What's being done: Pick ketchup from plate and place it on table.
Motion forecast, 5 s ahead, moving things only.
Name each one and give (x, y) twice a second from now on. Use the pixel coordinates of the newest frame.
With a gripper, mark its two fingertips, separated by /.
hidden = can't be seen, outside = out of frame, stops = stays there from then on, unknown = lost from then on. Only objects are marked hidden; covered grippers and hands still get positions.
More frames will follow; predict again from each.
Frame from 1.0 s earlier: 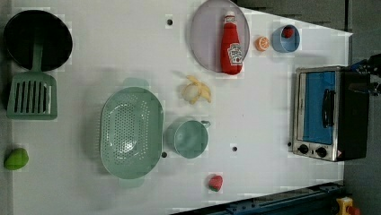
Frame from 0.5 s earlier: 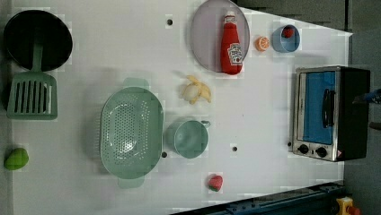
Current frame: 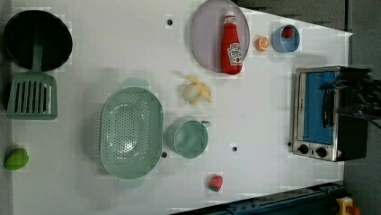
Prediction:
red ketchup bottle: (231, 46) (231, 46) (231, 46) (231, 46) (231, 46) (231, 45) (231, 43) (240, 40) (273, 37) (335, 49) (305, 90)
black robot gripper: (320, 87)/(335, 112) (271, 85)/(291, 100) (263, 60)/(284, 69) (245, 46)/(266, 51) (224, 48)/(242, 52) (218, 46)/(235, 50) (219, 44)/(229, 47) (227, 40)/(237, 42) (258, 35)/(269, 38) (319, 45)/(329, 48) (291, 87)/(301, 89)

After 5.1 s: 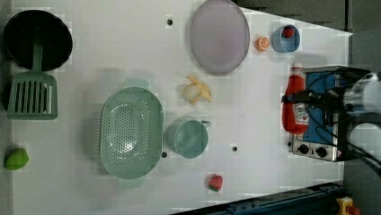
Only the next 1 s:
red ketchup bottle: (295, 102) (274, 113) (251, 113)
black robot gripper: (282, 99)/(292, 100) (262, 111)/(272, 113) (247, 113)/(264, 119)

